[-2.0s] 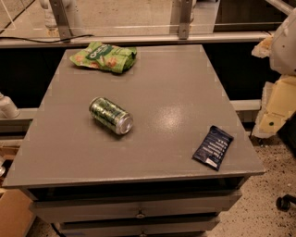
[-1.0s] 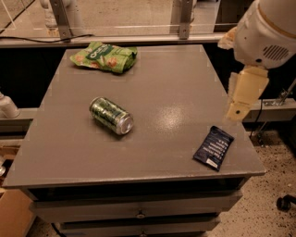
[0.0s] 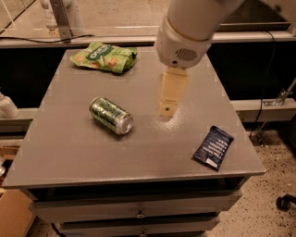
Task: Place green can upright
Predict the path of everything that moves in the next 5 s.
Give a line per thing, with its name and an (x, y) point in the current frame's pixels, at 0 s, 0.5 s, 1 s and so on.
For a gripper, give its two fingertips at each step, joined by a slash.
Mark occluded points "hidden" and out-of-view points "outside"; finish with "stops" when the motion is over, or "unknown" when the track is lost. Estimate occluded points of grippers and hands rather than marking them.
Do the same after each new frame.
green soda can: (111, 116) (111, 116) (111, 116) (111, 116) (111, 116) (111, 116) (111, 116) (111, 116) (111, 116) (116, 113) (121, 110)
robot gripper: (164, 120)/(156, 45) (148, 120)/(152, 47) (141, 121)/(151, 48) (128, 122)/(144, 53) (106, 124)/(130, 60) (84, 125)/(117, 67) (80, 134)/(115, 80) (79, 136)/(115, 87) (78, 137)/(116, 93) (90, 129)/(119, 95) (102, 120)/(121, 97)

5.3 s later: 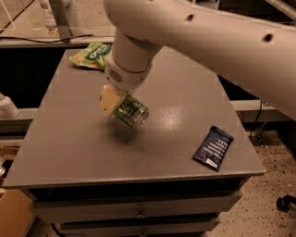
green soda can: (125, 108) (131, 87) (133, 70) (133, 60) (132, 60) (130, 59) (126, 63) (121, 70) (116, 77) (115, 81) (114, 84)
robot gripper: (110, 114)/(123, 98) (113, 91)/(125, 75) (116, 73)/(126, 57) (116, 63)/(125, 48) (116, 63)/(125, 48) (115, 61)/(123, 46) (112, 65)/(121, 50) (108, 72)/(117, 56) (104, 78)/(114, 63) (103, 83)/(113, 67) (102, 88)/(111, 71)

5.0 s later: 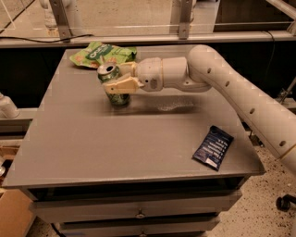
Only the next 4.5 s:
green soda can: (114, 84) (114, 84) (117, 85) (119, 87) (120, 89) stops
robot gripper: (102, 88)/(111, 71) (102, 88)/(112, 71) (100, 93)/(114, 68) (96, 101)/(117, 63) (88, 106)/(119, 61) (83, 109)/(120, 60) (88, 106)/(123, 59) (114, 96)/(141, 51) (139, 86)/(159, 44) (156, 79)/(171, 38)

